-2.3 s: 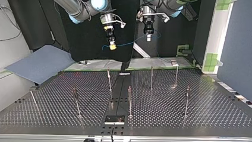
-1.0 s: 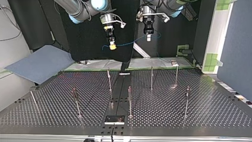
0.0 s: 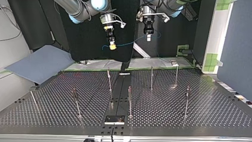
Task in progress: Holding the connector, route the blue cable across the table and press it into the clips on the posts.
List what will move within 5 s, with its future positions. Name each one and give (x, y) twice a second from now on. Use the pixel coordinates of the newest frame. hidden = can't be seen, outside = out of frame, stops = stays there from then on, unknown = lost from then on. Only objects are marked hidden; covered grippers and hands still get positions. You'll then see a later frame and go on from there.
blue cable: (145, 36) (145, 36) (146, 35) (146, 34) (145, 33) (151, 38) (155, 41) (158, 44) (163, 48) (164, 53) (164, 58)
robot's left gripper: (149, 40) (149, 40) (149, 40) (156, 38) (156, 38) (158, 46) (168, 48) (172, 51) (180, 54) (178, 57) (175, 60)
robot's right gripper: (113, 47) (113, 47) (113, 47) (114, 46) (112, 42) (123, 44) (131, 51) (136, 60) (139, 65) (142, 71) (146, 78)

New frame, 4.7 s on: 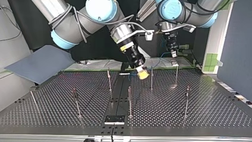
blue cable: (164, 54) (165, 60) (168, 67) (173, 70) (177, 74) (182, 79) (183, 86) (185, 87) (184, 93) (184, 93) (183, 91)
robot's left gripper: (174, 56) (177, 63) (176, 66) (182, 70) (197, 79) (202, 85) (205, 94) (207, 99) (206, 105) (206, 103) (206, 95)
robot's right gripper: (144, 73) (147, 79) (148, 78) (151, 74) (151, 75) (154, 82) (154, 85) (157, 90) (151, 95) (150, 95) (150, 93)

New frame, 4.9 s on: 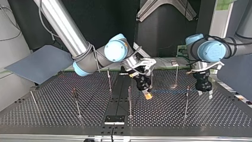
blue cable: (183, 91) (183, 89) (183, 88) (182, 88) (181, 89) (181, 89) (180, 89) (180, 89) (180, 88) (177, 80) (176, 72)
robot's left gripper: (206, 96) (200, 85) (198, 80) (187, 77) (183, 84) (182, 90) (178, 95) (178, 96) (178, 94) (175, 84) (170, 74)
robot's right gripper: (150, 93) (149, 91) (147, 91) (146, 91) (145, 91) (145, 91) (145, 91) (145, 91) (145, 91) (144, 87) (139, 79)

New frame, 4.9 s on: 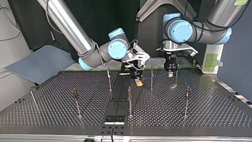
blue cable: (176, 73) (175, 69) (175, 69) (174, 71) (173, 74) (172, 78) (172, 79) (172, 78) (171, 75) stops
robot's left gripper: (171, 77) (166, 68) (163, 66) (160, 68) (160, 73) (163, 81) (165, 83) (163, 78) (161, 70) (158, 65) (150, 63)
robot's right gripper: (141, 81) (137, 74) (135, 68) (133, 67) (130, 70) (127, 74) (126, 76) (125, 76) (125, 75) (124, 73) (123, 74)

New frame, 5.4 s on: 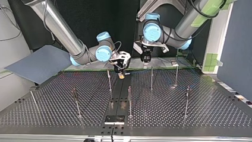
blue cable: (169, 76) (169, 77) (169, 78) (169, 79) (169, 79) (168, 78) (167, 76) (166, 74) (165, 73) stops
robot's left gripper: (145, 66) (142, 70) (141, 75) (140, 74) (141, 74) (140, 75) (141, 77) (142, 81) (145, 87) (143, 92) (141, 91)
robot's right gripper: (123, 74) (122, 74) (121, 75) (121, 75) (121, 75) (121, 76) (118, 81) (113, 83) (105, 87) (105, 88) (107, 87)

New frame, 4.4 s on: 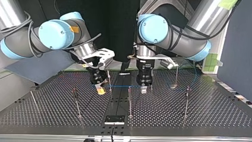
blue cable: (165, 73) (164, 73) (163, 74) (162, 75) (160, 75) (160, 75) (159, 75) stops
robot's left gripper: (144, 92) (140, 91) (139, 96) (143, 102) (144, 102) (144, 97) (141, 88) (134, 81) (121, 78) (119, 85) (118, 93)
robot's right gripper: (104, 88) (106, 87) (105, 90) (100, 92) (96, 94) (96, 94) (96, 93) (96, 94) (92, 95) stops

